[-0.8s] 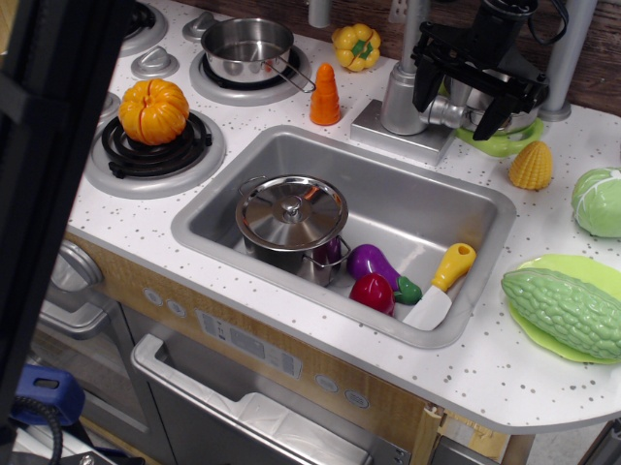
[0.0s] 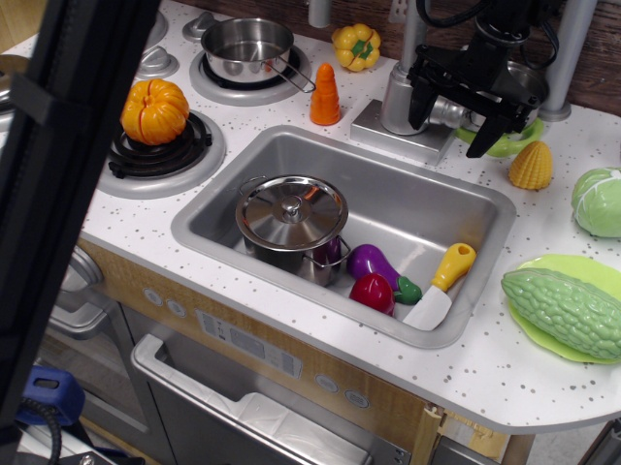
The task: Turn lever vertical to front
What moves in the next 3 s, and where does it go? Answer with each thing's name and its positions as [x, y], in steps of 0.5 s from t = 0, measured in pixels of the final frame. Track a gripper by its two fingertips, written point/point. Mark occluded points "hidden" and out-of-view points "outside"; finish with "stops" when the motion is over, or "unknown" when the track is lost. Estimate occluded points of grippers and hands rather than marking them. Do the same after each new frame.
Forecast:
grey faucet lever: [460, 87] [460, 87] [460, 87] [460, 88] [459, 90] [449, 114] [442, 129]
black gripper: [415, 128]/[472, 156] [425, 98]/[482, 126] [437, 71]/[492, 99] [444, 64]/[490, 85] [448, 68]/[480, 79] [434, 115]/[463, 124] [425, 143]/[453, 150]

